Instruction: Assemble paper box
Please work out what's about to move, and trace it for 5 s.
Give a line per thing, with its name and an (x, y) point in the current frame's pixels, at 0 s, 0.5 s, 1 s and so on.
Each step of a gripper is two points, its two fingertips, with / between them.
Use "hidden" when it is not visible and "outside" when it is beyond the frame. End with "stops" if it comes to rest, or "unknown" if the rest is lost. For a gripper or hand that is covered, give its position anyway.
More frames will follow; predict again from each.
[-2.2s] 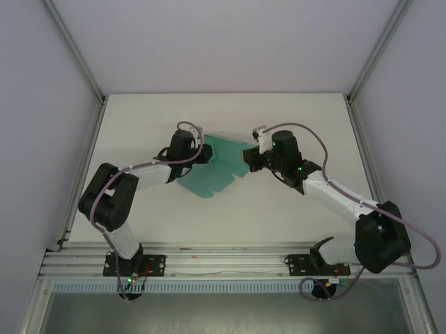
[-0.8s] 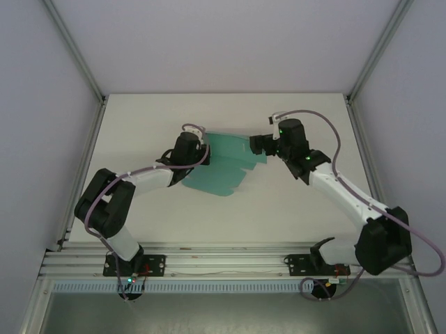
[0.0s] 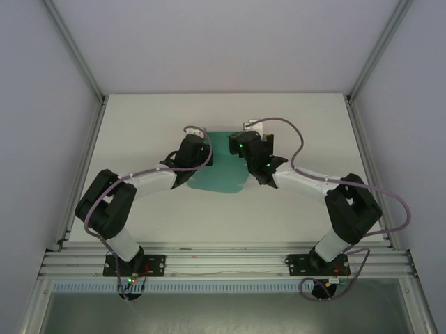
robot's right gripper: (233, 139)/(257, 132) (254, 145)/(280, 139) (262, 165)/(287, 158) (251, 156)/(275, 148) (243, 154)/(268, 146) (249, 153)/(275, 146) (286, 146)/(307, 144) (261, 160)/(273, 152) (267, 157)/(281, 147) (262, 153)/(273, 146) (253, 145)/(254, 144)

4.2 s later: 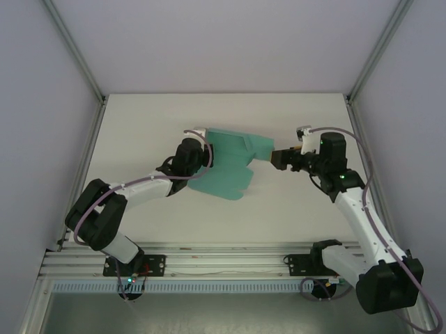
teal paper box: (226, 161) (228, 160) (229, 158) (230, 157) (228, 158) (229, 158) (227, 159) (224, 159) (223, 161) (224, 167) (227, 173)
robot's left gripper: (212, 144)/(213, 144) (213, 144)/(213, 144) (211, 143)/(212, 143) (210, 144)/(211, 144) (212, 143)/(212, 143) (214, 143)/(215, 143) (214, 143)/(215, 143) (212, 142)/(212, 142) (211, 144)/(211, 144) (213, 147)/(213, 147) (213, 157)/(213, 157)
robot's right gripper: (269, 156)/(286, 146) (259, 149)/(264, 146) (251, 141)/(251, 141) (251, 138)/(251, 137) (248, 147)/(274, 139) (284, 144)/(306, 142) (250, 156)/(259, 149) (236, 151)/(244, 144) (234, 152)/(245, 142) (236, 155)/(248, 147) (245, 147)/(264, 139)

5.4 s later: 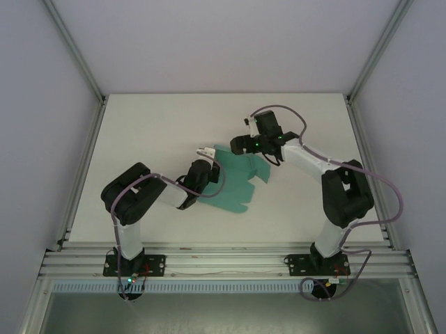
teal paper box: (231, 177) (231, 177) (230, 177) (229, 177) (227, 174) (224, 172) (221, 169) (219, 167) (221, 165) (224, 163) (231, 167)
robot's left gripper: (217, 158)/(217, 158) (215, 158)/(218, 159) (215, 155)/(219, 157) (214, 152)/(215, 153) (210, 153)/(210, 153) (204, 154)/(204, 154) (202, 145)/(202, 145) (204, 146)/(204, 146) (204, 147)/(205, 147) (204, 148)/(204, 148) (209, 156)/(210, 156)
robot's right gripper: (231, 147)/(249, 139) (228, 154)/(244, 142) (227, 153)/(243, 140) (227, 151)/(244, 139) (226, 150)/(243, 140) (247, 137)/(268, 128) (261, 154)/(275, 147) (238, 160)/(246, 149) (230, 158)/(238, 148) (232, 151)/(236, 148) (234, 156)/(242, 151)

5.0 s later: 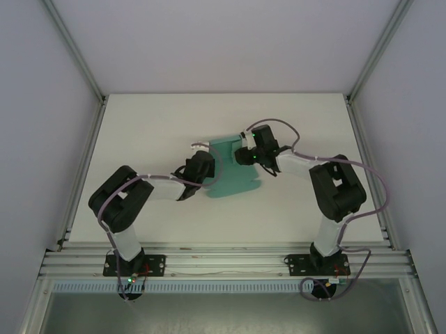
teal paper box: (231, 167) (229, 172) (233, 169) (238, 166) (241, 163) (241, 164) (241, 163) (238, 165) (234, 169) (229, 174) (221, 191)
robot's left gripper: (209, 156)/(210, 156) (214, 156)/(214, 156) (215, 155)/(215, 155) (216, 154)/(217, 155) (219, 153)/(220, 153) (219, 152)/(220, 152) (219, 150)/(219, 150) (218, 153)/(219, 153) (216, 154)/(216, 154) (222, 155)/(222, 155) (222, 174)/(222, 174)
robot's right gripper: (234, 156)/(242, 151) (237, 163)/(244, 155) (236, 156)/(243, 150) (243, 149)/(246, 148) (249, 147)/(251, 147) (252, 148)/(253, 148) (252, 148)/(253, 148) (251, 148)/(252, 148) (244, 147)/(262, 146) (256, 141)/(280, 140) (275, 158)/(299, 158)

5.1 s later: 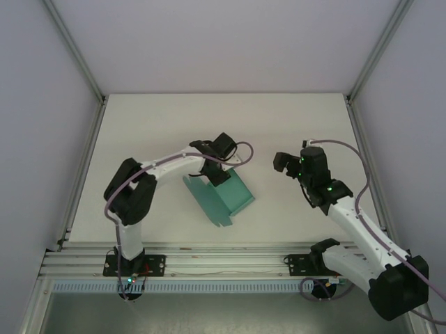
teal paper box: (220, 195) (232, 188) (228, 186) (224, 180) (224, 180) (224, 180) (224, 175) (224, 160) (238, 159) stops
robot's left gripper: (222, 176)/(222, 176) (226, 173)/(226, 173) (222, 165)/(226, 172) (227, 147)/(240, 169) (179, 134)/(205, 141) (157, 165)/(182, 164) (157, 164)/(182, 163) (159, 163)/(184, 162) (166, 161)/(190, 160) (171, 159)/(194, 159) (187, 162)/(208, 164)
robot's right gripper: (276, 159)/(300, 159) (277, 158)/(302, 159) (277, 158)/(302, 159) (275, 159)/(300, 159) (247, 146)/(262, 136) (219, 163)/(223, 149) (221, 167)/(222, 159) (239, 166)/(243, 161) (245, 173)/(255, 169) (242, 164)/(262, 158) (258, 170)/(268, 169)

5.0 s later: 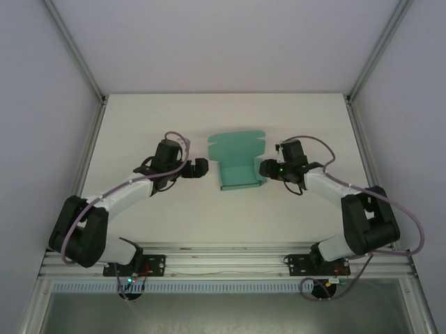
teal paper box: (238, 159) (237, 159) (236, 157) (240, 155) (246, 154) (248, 153) (247, 152) (248, 153) (249, 154) (247, 153) (243, 150)
robot's left gripper: (187, 162)/(208, 164) (213, 170)/(229, 173) (220, 172)/(234, 174) (222, 170)/(236, 172) (224, 165)/(236, 167) (222, 163)/(235, 165) (227, 167)/(237, 169) (227, 167)/(237, 169) (227, 168)/(237, 170) (227, 168)/(238, 170) (196, 135)/(218, 139)
robot's right gripper: (259, 169)/(268, 169) (254, 171)/(260, 171) (247, 170)/(252, 169) (253, 174)/(258, 173) (259, 172)/(259, 172) (262, 172)/(263, 171) (256, 170)/(263, 169) (257, 165)/(267, 164) (258, 169)/(263, 168) (261, 171)/(262, 171) (255, 162)/(256, 162)

